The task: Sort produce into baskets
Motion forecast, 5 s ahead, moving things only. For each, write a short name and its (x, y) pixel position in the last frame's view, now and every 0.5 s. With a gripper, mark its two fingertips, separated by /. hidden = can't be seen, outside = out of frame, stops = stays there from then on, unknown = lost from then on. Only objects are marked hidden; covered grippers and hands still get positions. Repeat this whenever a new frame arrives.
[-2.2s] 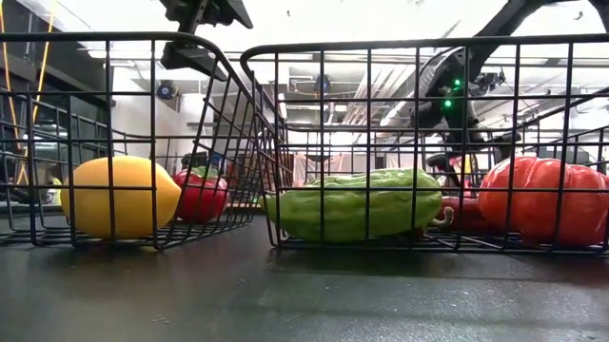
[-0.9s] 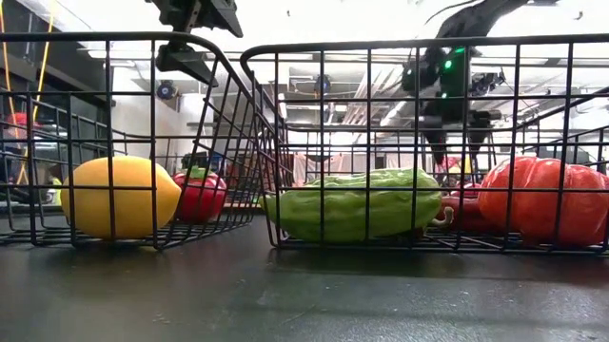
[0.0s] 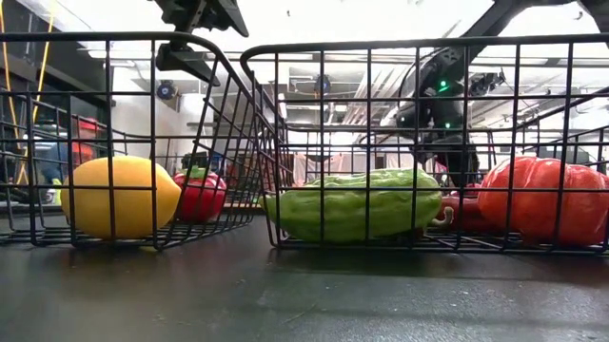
red bell pepper: (459, 195) (458, 195) (452, 180) (443, 112) (429, 30) (436, 23) (432, 111) (435, 177) (441, 187) stops
left gripper: (221, 85)/(248, 36) (223, 86)/(252, 39) (233, 82)/(262, 36) (256, 70)/(282, 25) (255, 46)/(277, 12) outside outside (249, 8)/(266, 0) (252, 5)/(267, 0) stops
right gripper: (449, 192)/(473, 192) (442, 195)/(472, 195) (442, 180)/(468, 179) (440, 106)/(462, 103) (426, 21)/(454, 19) (429, 5)/(470, 5) (417, 15)/(474, 60) outside outside outside outside

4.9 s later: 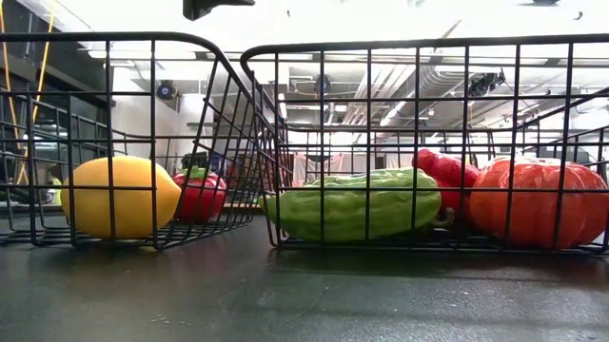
dark red pear: hidden hidden hidden hidden hidden hidden hidden hidden (298, 16) (182, 63) (159, 137)
yellow lemon: (120, 197) (120, 197) (120, 197) (120, 197) (120, 197) (106, 197) (106, 197) (106, 197) (106, 197) (106, 197) (117, 198)
right gripper: outside outside outside outside outside outside outside outside outside (197, 10)/(215, 69) (256, 0)/(237, 50)

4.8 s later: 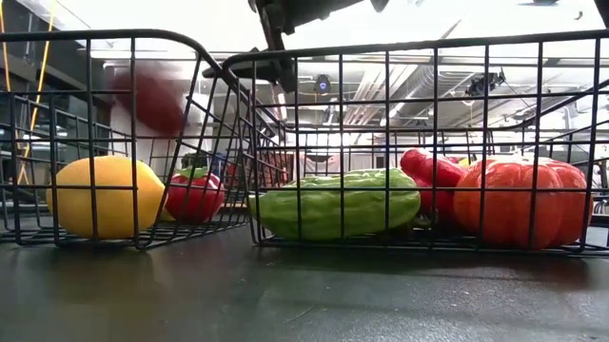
dark red pear: (151, 98) (171, 195) stops
yellow lemon: (106, 197) (133, 199) (146, 199) (154, 199) stops
left gripper: outside outside outside outside outside outside outside outside outside (332, 41)/(309, 0) (302, 73)/(294, 40)
right gripper: (224, 0)/(203, 73) (304, 0)/(288, 15) (364, 0)/(349, 13) (402, 0)/(387, 13) (404, 0)/(390, 15) (405, 0)/(391, 16) (407, 0)/(393, 17) (409, 0)/(395, 18) (410, 0)/(396, 13) (410, 0)/(396, 13) (395, 10)/(389, 25)

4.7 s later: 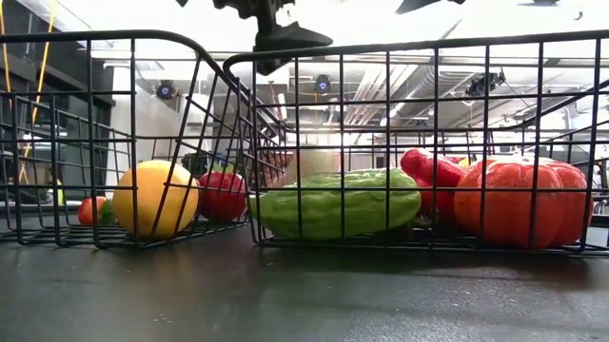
white garlic bulb: (310, 175) (309, 180) (307, 184) (306, 188) (306, 188) (306, 188) (306, 188) (306, 188) (306, 188) (305, 193) (304, 195)
white garlic bulb: hidden hidden hidden hidden hidden hidden hidden hidden (322, 13) (346, 142) (354, 177)
left gripper: (332, 41)/(309, 0) (281, 94)/(284, 66) (231, 147)/(258, 132) (191, 191)/(236, 187) (194, 196)/(227, 195) (196, 191)/(222, 191) (197, 181)/(218, 179) (234, 124)/(256, 118) (297, 37)/(320, 23) (321, 60)/(341, 5) outside
right gripper: (410, 0)/(396, 13) (385, 16)/(384, 33) (360, 33)/(371, 53) (340, 46)/(362, 68) (340, 46)/(362, 68) (337, 42)/(359, 66) (331, 36)/(355, 62) outside outside outside outside

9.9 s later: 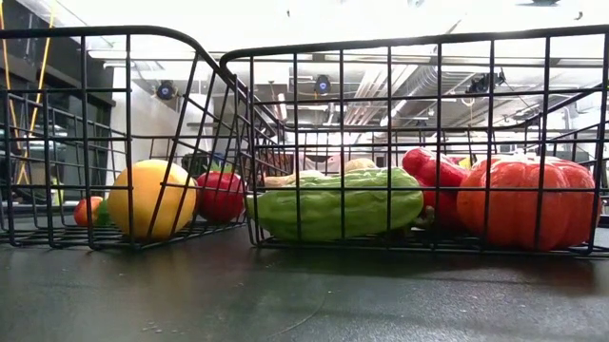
yellow lemon: (152, 199) (152, 199) (152, 199) (152, 199) (146, 199) (130, 199) (130, 199) (134, 199) (141, 199) stops

